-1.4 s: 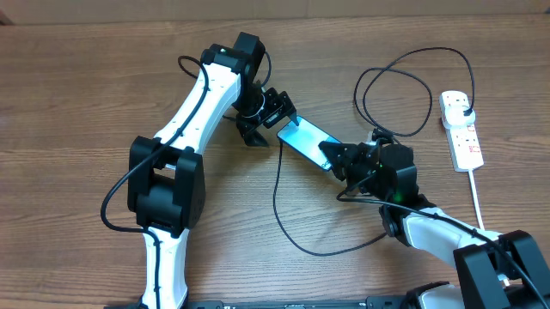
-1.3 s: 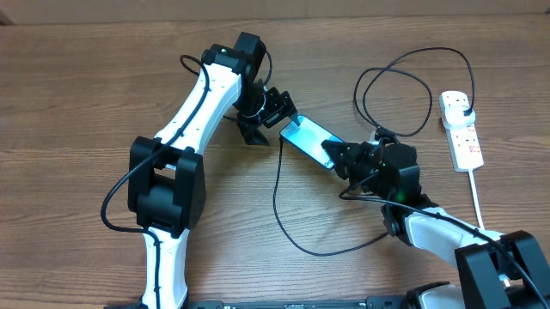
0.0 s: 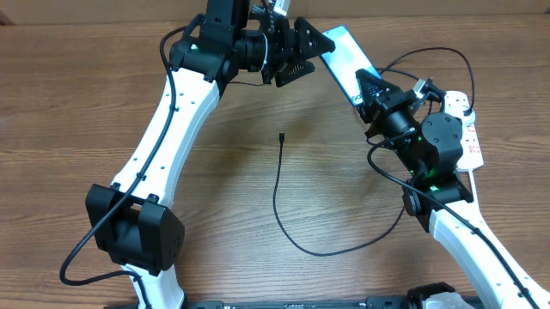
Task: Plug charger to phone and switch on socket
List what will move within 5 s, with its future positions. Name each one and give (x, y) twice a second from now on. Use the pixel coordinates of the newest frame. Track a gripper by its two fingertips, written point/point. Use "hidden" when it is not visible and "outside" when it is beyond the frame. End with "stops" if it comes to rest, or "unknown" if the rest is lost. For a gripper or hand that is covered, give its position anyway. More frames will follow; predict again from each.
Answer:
blue-screen Galaxy phone: (351, 65) (344, 66) (337, 66) (330, 67) (329, 68) (326, 68) (315, 75) (267, 79) (220, 76) (209, 73) (205, 73)
robot's left gripper: (313, 66)/(332, 45) (316, 65)/(329, 45) (319, 62)/(328, 49) (321, 60)/(326, 53) (320, 61)/(326, 52) (322, 57)/(323, 55) (317, 59)/(318, 59) (250, 75)/(251, 75) (215, 61)/(215, 61) (204, 60)/(204, 59) (204, 61)/(204, 61)
robot's right gripper: (359, 75)/(359, 75) (337, 81)/(337, 81) (338, 79)/(338, 79) (337, 79)/(337, 79) (334, 80)/(334, 80) (333, 79)/(333, 80) (327, 84)/(319, 106) (336, 123)/(351, 144) (320, 122)/(342, 132) (288, 125)/(301, 130) (281, 141)/(289, 144)

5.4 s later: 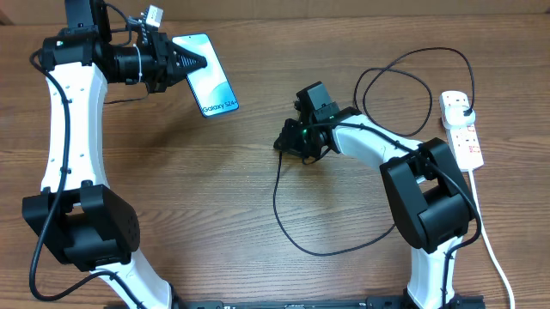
blue-screen Galaxy phone: (205, 75) (206, 76) (219, 89) (231, 101) (247, 106) (261, 96) (265, 83) (271, 77) (282, 83) (285, 91) (286, 95)
black charger cable plug: (282, 138) (277, 138) (292, 127) (307, 115) (317, 122) (311, 146) (297, 150) (290, 147) (290, 148) stops
robot's left gripper: (205, 63)/(205, 63) (206, 64)/(206, 64) (212, 70)/(212, 69) (232, 88)/(232, 88) (259, 98)/(260, 98) (266, 80)/(266, 80) (267, 63)/(267, 62) (280, 64)/(280, 64) (283, 68)/(283, 68) (287, 79)/(287, 79) (287, 80)/(287, 80)
robot's right gripper: (277, 146)/(283, 148) (275, 145)/(277, 146) (279, 146)/(279, 146) (294, 126)/(294, 126) (316, 133)/(316, 133) (312, 164)/(312, 164) (289, 164)/(289, 164) (287, 161)/(287, 161) (286, 165)/(286, 165) stops

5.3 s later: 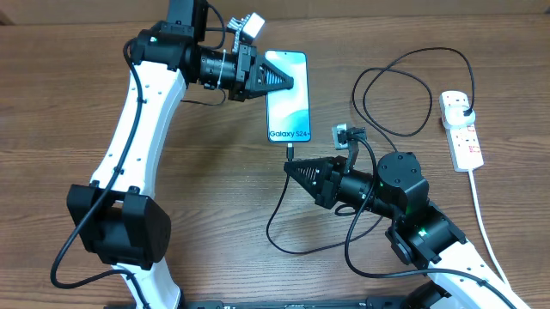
blue-screen Galaxy phone: (288, 96) (289, 97) (289, 97) (289, 97) (290, 98) (290, 101) (291, 104) (282, 115) (273, 126) (261, 132) (248, 134)
black charger cable plug: (290, 152) (290, 152) (290, 152) (290, 152) (290, 152) (290, 154) (291, 154) (282, 163) (273, 172) (263, 174) (253, 171)
robot's left gripper: (292, 83)/(292, 83) (293, 84)/(293, 83) (293, 84)/(293, 84) (293, 84)/(293, 84) (294, 85)/(294, 85) (294, 88)/(294, 88) (295, 91)/(295, 90) (283, 99)/(283, 99) (275, 116)/(275, 116) (264, 130)/(264, 130) (247, 125)/(248, 124)
robot's right gripper: (287, 166)/(287, 166) (287, 166)/(287, 166) (288, 166)/(288, 166) (288, 164)/(288, 164) (288, 164)/(288, 164) (289, 164)/(289, 164) (291, 158)/(298, 156) (293, 158)/(308, 157) (290, 160)/(308, 161) stops

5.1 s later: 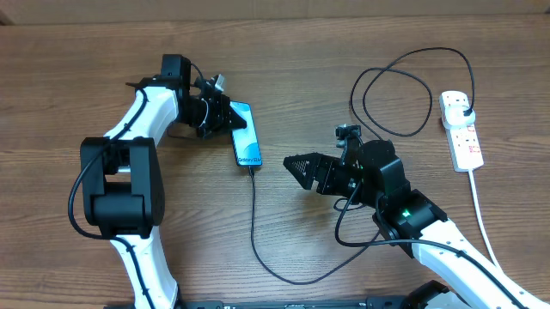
blue-screen Galaxy phone: (245, 134) (248, 143) (251, 147) (250, 148) (249, 151) stops
black charger cable plug: (251, 171) (253, 180) (254, 184) (254, 185) stops
robot's left gripper: (245, 125)/(245, 125) (247, 134)/(247, 134) (250, 139)/(251, 139) (246, 141)/(252, 138) (240, 145)/(248, 142) (236, 147)/(248, 141) (226, 142)/(240, 136) (211, 81)/(227, 76) (182, 53)/(226, 46) stops
robot's right gripper: (287, 162)/(307, 164) (287, 161)/(307, 164) (287, 161)/(308, 164) (287, 161)/(308, 164) (287, 161)/(308, 164) (287, 161)/(308, 164) (289, 163)/(307, 166) (310, 163)/(332, 168) (415, 124)/(420, 128) (493, 122)/(493, 122) (478, 120)/(478, 120)

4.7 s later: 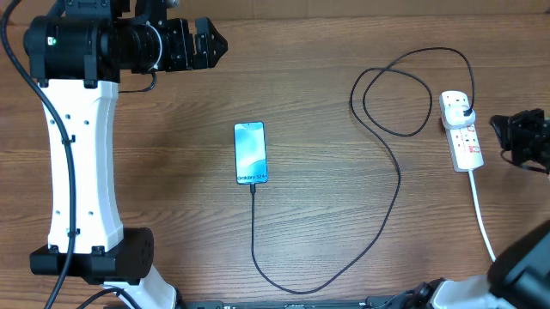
robot's right gripper: (492, 118)/(492, 118) (478, 122)/(478, 122) (477, 129)/(477, 129) (474, 127)/(474, 127) (472, 127)/(472, 127) (470, 127)/(470, 127) (466, 128)/(466, 128) (503, 124)/(503, 124) (471, 79)/(471, 79) (400, 144)/(433, 148) (398, 150)/(433, 151)

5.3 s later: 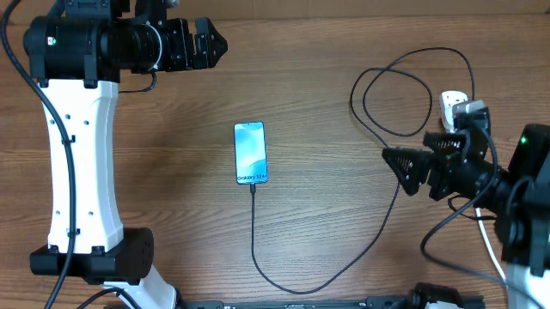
robot's left gripper: (181, 54)/(225, 46) (181, 54)/(225, 46) (181, 54)/(225, 46) (181, 54)/(225, 46) (181, 54)/(225, 46) (181, 54)/(225, 46) (175, 102)/(221, 98) (158, 129)/(206, 134) (142, 159)/(192, 162) (159, 174)/(206, 186) (161, 175)/(207, 188)
robot's right gripper: (384, 153)/(421, 135) (372, 169)/(420, 140) (364, 187)/(408, 162) (361, 188)/(403, 169) stops

